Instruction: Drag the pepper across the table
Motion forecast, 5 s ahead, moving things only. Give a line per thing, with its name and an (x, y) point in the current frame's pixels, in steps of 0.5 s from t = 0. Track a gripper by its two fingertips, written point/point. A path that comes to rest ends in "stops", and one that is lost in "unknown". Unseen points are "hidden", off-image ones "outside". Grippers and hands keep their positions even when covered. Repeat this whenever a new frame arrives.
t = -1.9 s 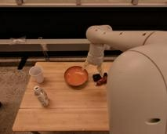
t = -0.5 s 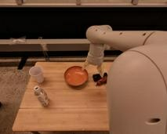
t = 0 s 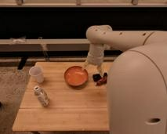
robot's right gripper: (84, 71)/(102, 77) (84, 72)/(102, 78) (86, 78)/(102, 84) (91, 80)/(106, 88) (92, 82)/(105, 90) (93, 85)/(103, 90) (96, 87)/(98, 87) (95, 87)/(96, 87) (91, 85)/(101, 89) (90, 84)/(104, 90) (90, 84)/(104, 90)

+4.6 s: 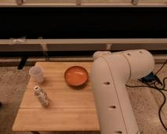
robot's right gripper: (90, 84)/(104, 90) (90, 84)/(104, 90) (92, 85)/(103, 90) (96, 87)/(99, 88) (98, 87)/(99, 87) (96, 87)/(97, 88) (95, 85)/(103, 90) (94, 82)/(108, 90) (94, 82)/(108, 90) (94, 82)/(108, 90) (96, 83)/(107, 89)

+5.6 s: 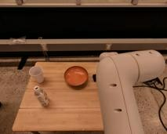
dark red pepper: hidden hidden hidden (96, 92) (93, 99) (90, 106) (87, 112) (86, 118) (83, 123) hidden hidden
robot's right gripper: (102, 85)/(103, 86) (101, 86)/(102, 86) (98, 89)/(99, 89) (95, 94)/(96, 94) (92, 101)/(93, 101) (90, 108)/(91, 108) (87, 115)/(89, 115) (81, 122)/(93, 120) (74, 129)/(94, 123) (72, 129)/(93, 122) (76, 112)/(97, 109)

